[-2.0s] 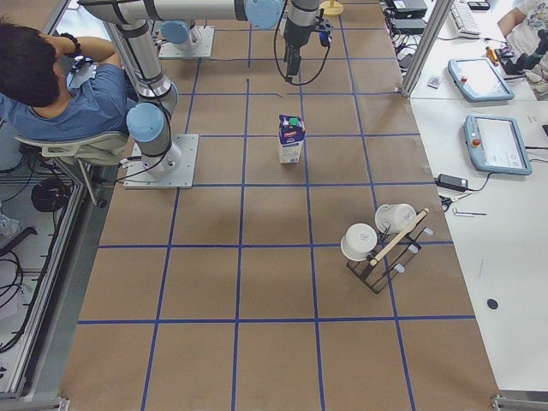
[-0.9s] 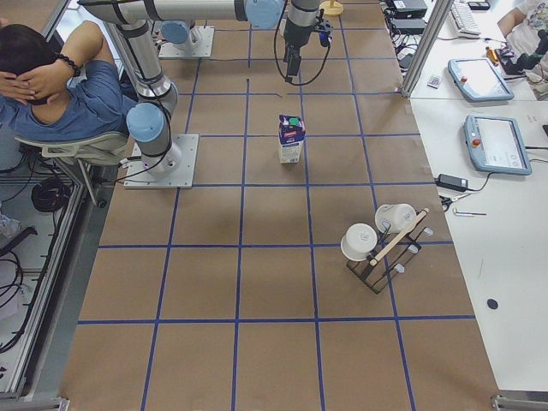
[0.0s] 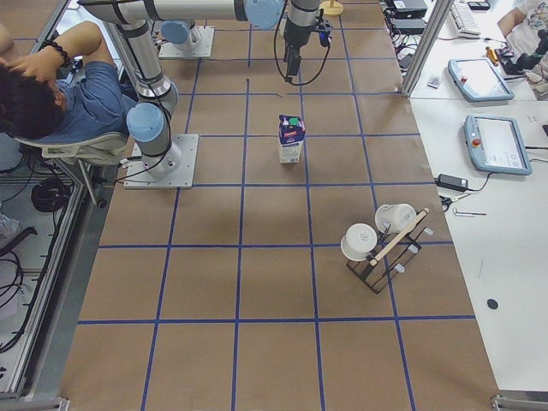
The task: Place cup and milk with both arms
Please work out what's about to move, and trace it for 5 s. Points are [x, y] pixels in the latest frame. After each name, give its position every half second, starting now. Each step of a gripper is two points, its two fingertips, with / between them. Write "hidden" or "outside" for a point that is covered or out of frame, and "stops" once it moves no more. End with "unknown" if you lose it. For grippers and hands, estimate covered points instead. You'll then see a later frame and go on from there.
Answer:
robot's left gripper: outside outside outside outside outside outside/[285, 1] [288, 11]/[287, 20] [290, 19]/[287, 26] [290, 24]/[290, 24] [295, 22]/[295, 22] [299, 33]/[299, 34]
robot's right gripper: [286, 63]/[288, 81] [286, 63]/[288, 81] [286, 63]/[288, 81] [286, 63]/[288, 81] [286, 63]/[288, 81] [286, 63]/[288, 81] [286, 67]/[288, 84] [287, 72]/[290, 90] [290, 80]/[292, 99] [294, 82]/[295, 101] [299, 94]/[302, 113]

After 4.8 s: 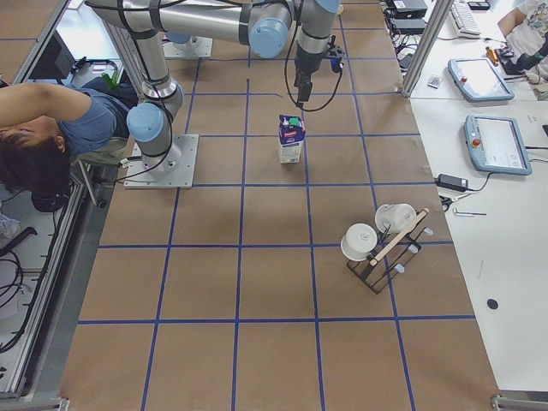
blue and white milk carton: [291, 139] [291, 139] [291, 139] [291, 139] [292, 140] [293, 139] [297, 124] [295, 111] [283, 100] [275, 91] [273, 88]
robot's left gripper: [299, 25]/[299, 26] [295, 43]/[295, 44] [282, 62]/[282, 63] [268, 78]/[268, 79] [269, 76]/[271, 84] [290, 43]/[292, 55] [293, 2]/[294, 13] outside outside stops
robot's right gripper: [297, 88]/[299, 107] [298, 99]/[303, 118] [293, 111]/[298, 130] [291, 115]/[294, 133] [291, 118]/[293, 133] [293, 122]/[294, 129] [301, 110]/[301, 117] [295, 90]/[295, 97] [280, 79]/[280, 85] [274, 73]/[274, 79] [272, 71]/[273, 77]

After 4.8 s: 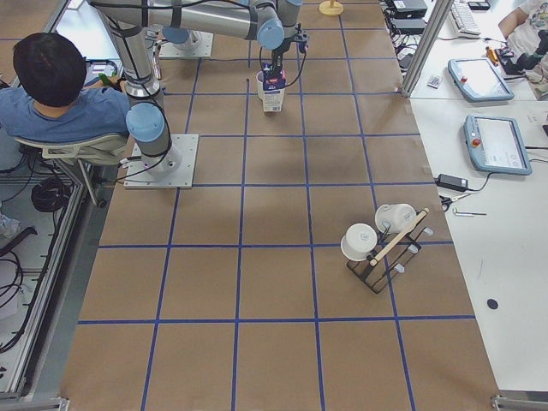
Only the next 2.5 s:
robot's right gripper: [273, 71]/[273, 77] [272, 71]/[272, 78] [276, 63]/[277, 79] [294, 56]/[294, 72] [295, 56]/[296, 73] [293, 61]/[293, 79]

